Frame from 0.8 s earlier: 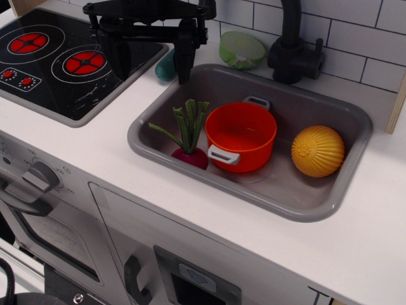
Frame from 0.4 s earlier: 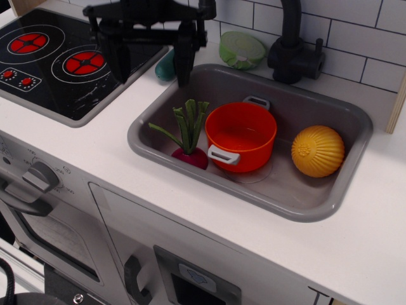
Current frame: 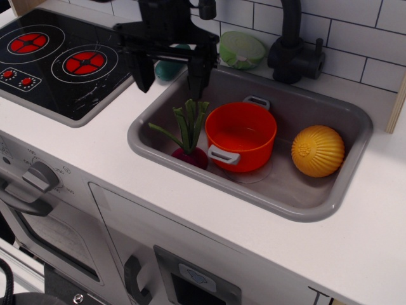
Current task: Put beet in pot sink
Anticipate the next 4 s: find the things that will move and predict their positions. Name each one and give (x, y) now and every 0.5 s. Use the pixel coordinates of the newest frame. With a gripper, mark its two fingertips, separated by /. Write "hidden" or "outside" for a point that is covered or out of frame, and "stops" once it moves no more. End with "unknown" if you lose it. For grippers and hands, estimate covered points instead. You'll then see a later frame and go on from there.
purple toy beet with green leaves: (187, 139) (187, 139) (187, 139) (186, 140) (177, 125) (181, 105) (201, 96) (219, 91) (231, 101)
black robot gripper: (145, 92)/(196, 100) (149, 99)/(195, 110) (155, 107)/(189, 116) (166, 116)/(182, 119) (163, 103)/(171, 103) (167, 80)/(176, 80) (189, 71)/(199, 70) (209, 65)/(219, 64) (218, 75)/(231, 74)

